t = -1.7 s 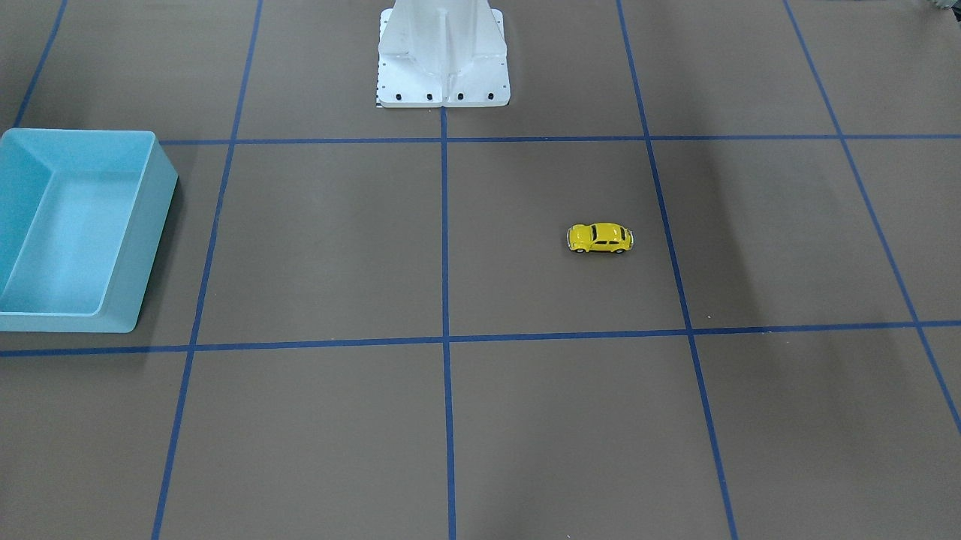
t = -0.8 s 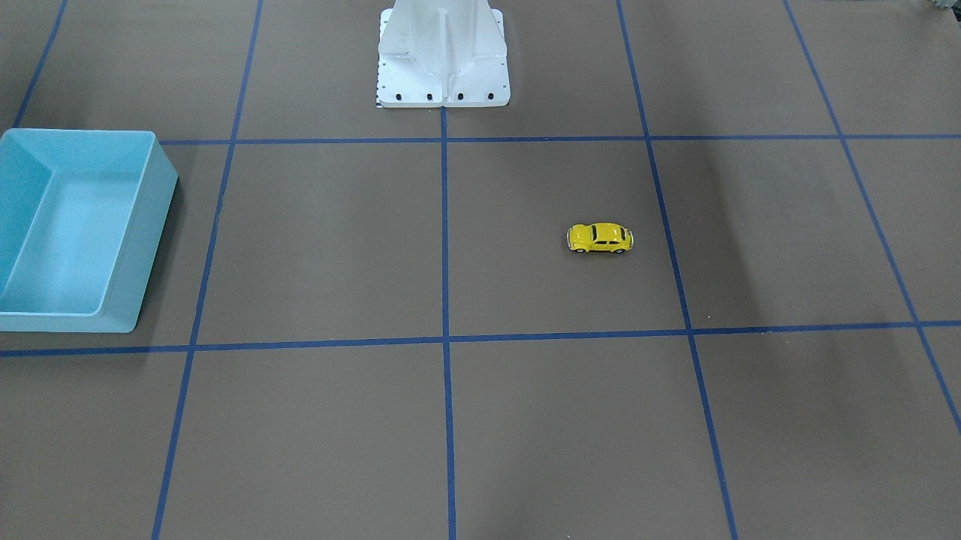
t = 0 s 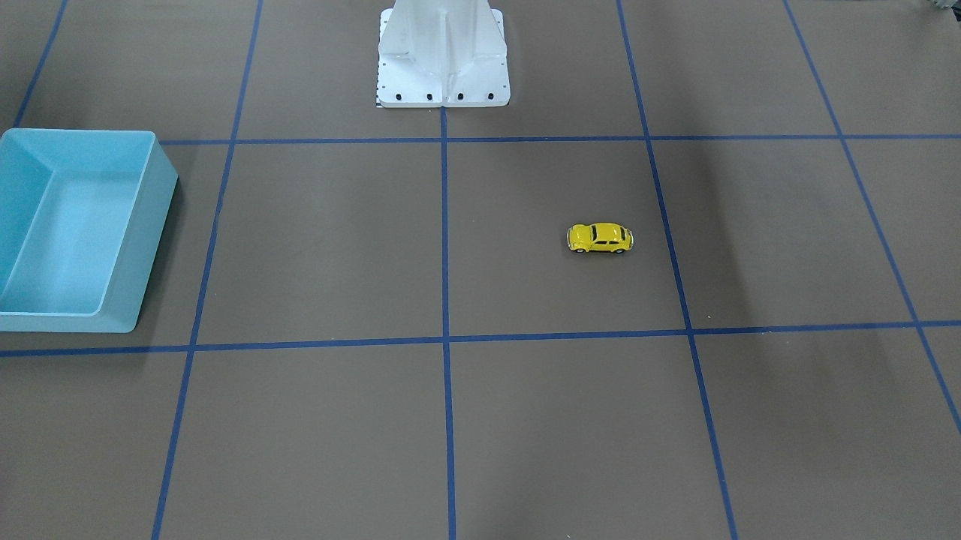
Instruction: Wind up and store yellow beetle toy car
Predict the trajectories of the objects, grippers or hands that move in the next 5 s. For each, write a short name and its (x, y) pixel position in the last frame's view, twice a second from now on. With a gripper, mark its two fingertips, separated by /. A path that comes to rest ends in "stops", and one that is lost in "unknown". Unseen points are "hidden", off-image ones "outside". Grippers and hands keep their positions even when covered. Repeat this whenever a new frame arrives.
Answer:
robot's left gripper: outside outside/(935, 206) (914, 210)/(859, 188) (799, 199)/(749, 162) (738, 200)/(694, 160) (688, 209)/(652, 168) (653, 225)/(633, 181) (617, 228)/(605, 184) (600, 254)/(589, 212) (589, 264)/(580, 222) (586, 260)/(578, 218)

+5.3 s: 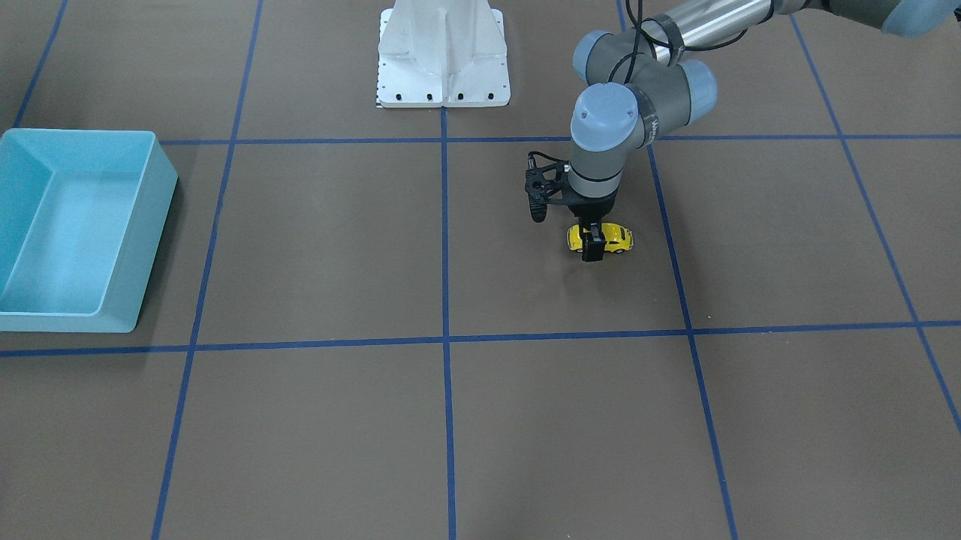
yellow beetle toy car: (601, 239) (600, 237) (598, 234) (594, 231) (597, 232) (602, 236) (607, 240) (614, 240) (620, 240) (626, 240) (632, 240)
robot's left gripper: (587, 258)/(579, 218) (585, 256)/(581, 223) (583, 247)/(579, 224) (582, 243)/(578, 219) (576, 246)/(574, 223) (586, 250)/(583, 228) (591, 253)/(588, 230) (597, 253)/(594, 230) (606, 253)/(602, 229) (611, 253)/(607, 230) (616, 253)/(612, 230)

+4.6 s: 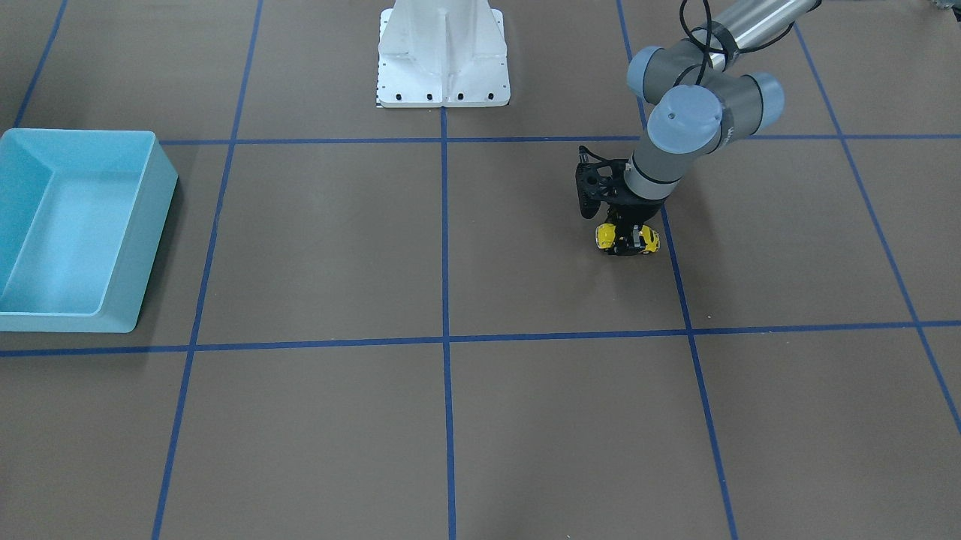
yellow beetle toy car: (628, 240) (632, 240) (637, 240) (642, 240) (646, 240) (650, 240) (655, 240) (659, 240) (665, 240) (660, 240) (562, 239)
robot's left gripper: (612, 253)/(608, 230) (617, 253)/(613, 230) (621, 252)/(616, 229) (627, 253)/(622, 230) (632, 254)/(628, 231) (634, 254)/(629, 231) (638, 254)/(633, 231) (645, 254)/(640, 231) (651, 253)/(646, 230) (656, 254)/(651, 231) (676, 265)/(664, 221)

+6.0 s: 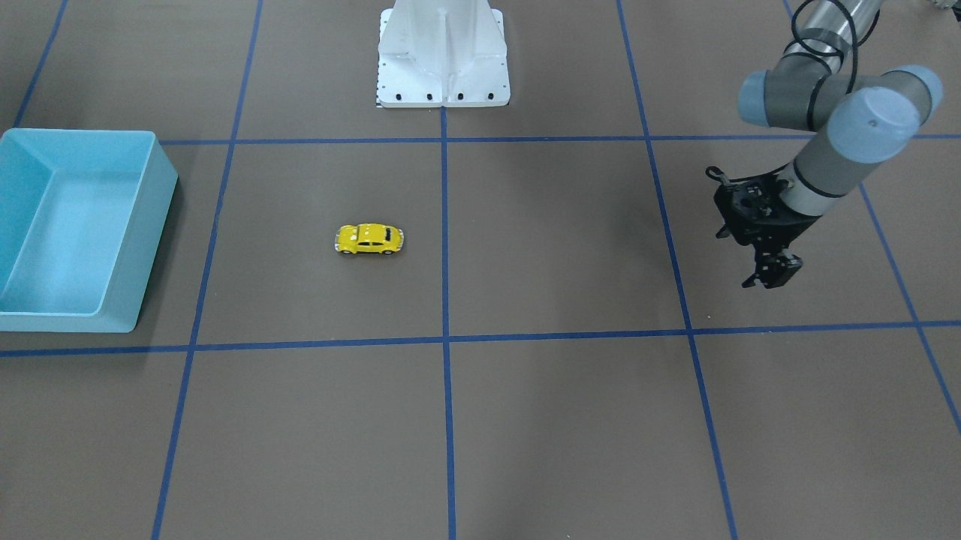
yellow beetle toy car: (369, 239) (333, 239) (299, 239) stops
robot's left gripper: (748, 285)/(724, 240) (897, 294)/(844, 257) outside/(953, 257) outside outside outside stops
robot's right gripper: outside outside outside outside (69, 249)/outside (224, 241)/(171, 281) (283, 222)/(247, 265) (306, 201)/(278, 244) (305, 200)/(281, 243) (307, 206)/(287, 247) (299, 214)/(279, 256)

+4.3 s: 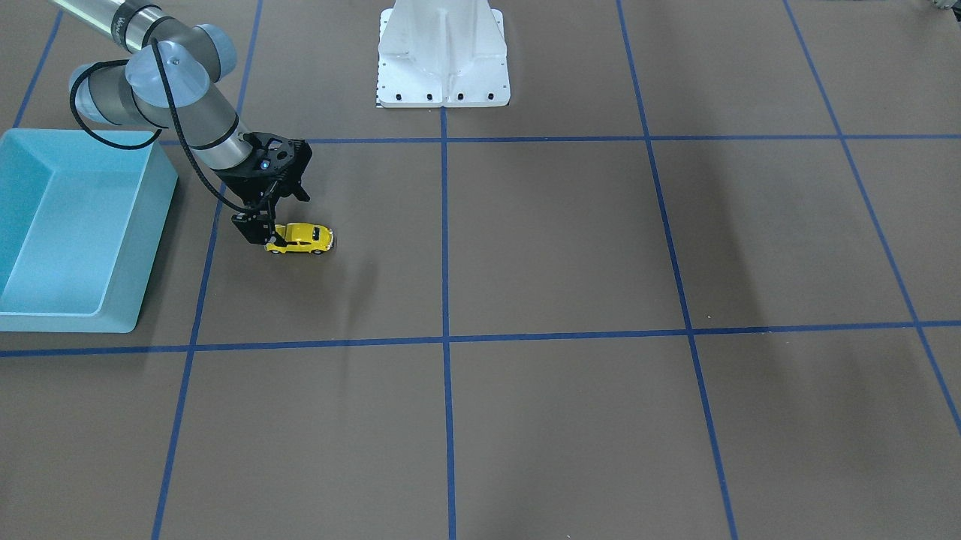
yellow beetle toy car: (299, 239) (299, 239) (299, 239) (301, 241) (300, 241) (268, 226) (236, 210) (161, 203) (87, 205) (52, 211) (57, 232)
robot's right gripper: (307, 203)/(286, 245) (301, 211)/(282, 252) (305, 220)/(285, 262) (311, 224)/(292, 265) (313, 233)/(303, 255) (313, 225)/(302, 246) (269, 208)/(255, 232) (174, 194)/(159, 218) (81, 186)/(66, 210) (64, 201)/(50, 224) (71, 220)/(60, 242)

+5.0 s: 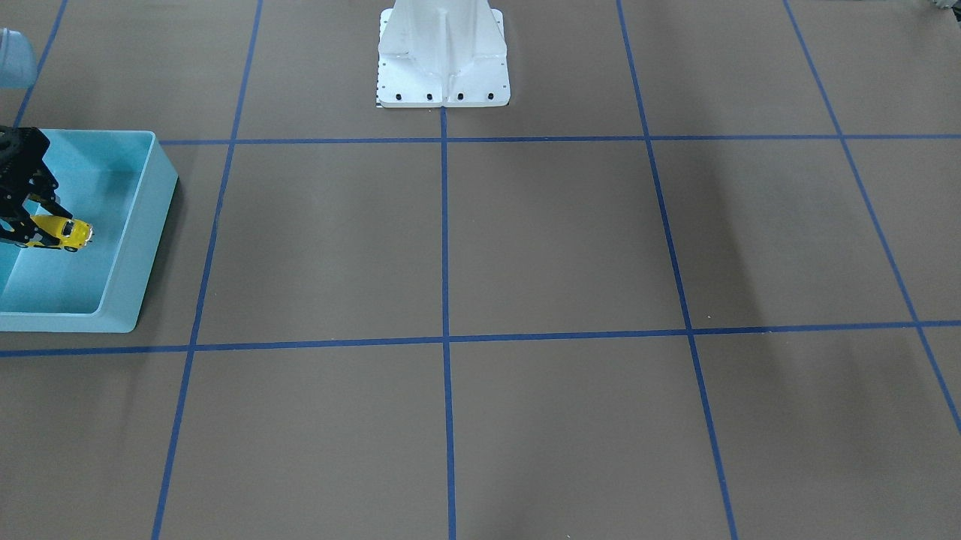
yellow beetle toy car: (57, 233) (67, 231) (76, 230) (82, 238) stops
robot's right gripper: (71, 220)/(60, 242) (83, 217)/(73, 240) (91, 217)/(82, 240) (94, 209)/(80, 243) (97, 196)/(76, 245) (80, 187)/(37, 236) outside outside outside outside outside

